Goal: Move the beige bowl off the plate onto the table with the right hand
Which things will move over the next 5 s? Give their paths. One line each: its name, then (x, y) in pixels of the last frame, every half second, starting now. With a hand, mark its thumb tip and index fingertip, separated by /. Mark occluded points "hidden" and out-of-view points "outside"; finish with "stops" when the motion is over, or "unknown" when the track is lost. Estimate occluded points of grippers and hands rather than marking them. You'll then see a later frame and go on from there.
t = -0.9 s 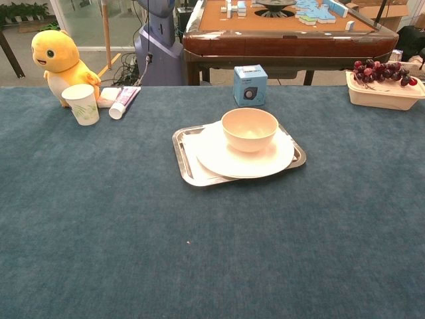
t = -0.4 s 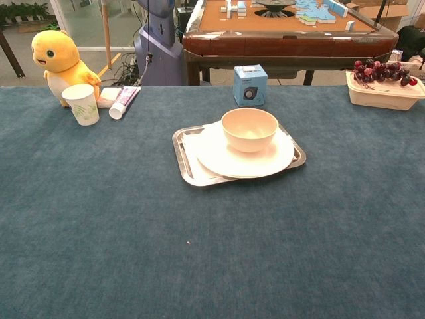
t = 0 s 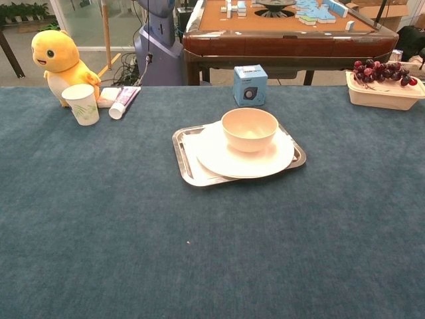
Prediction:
right robot hand: outside (424, 113)/(413, 64) (358, 104)/(329, 61) (309, 120)/(280, 82) (284, 129)/(256, 93) (268, 135)/(241, 101) (260, 138)/(234, 106) (261, 142)/(235, 108) (262, 144)/(235, 109) (261, 143)/(235, 111) (260, 138)/(238, 111)

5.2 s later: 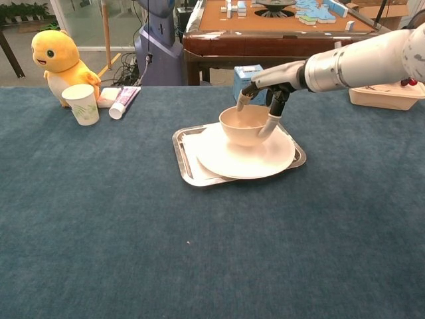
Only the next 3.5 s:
beige bowl: (247, 125) (247, 110) (297, 112) (347, 152) (347, 174) (353, 185) stops
right robot hand: (260, 136)/(239, 110) (261, 122)/(238, 94) (314, 126)/(282, 93) (369, 172)/(326, 132) (369, 195)/(326, 155) (379, 210)/(327, 162) (414, 177)/(353, 118) outside

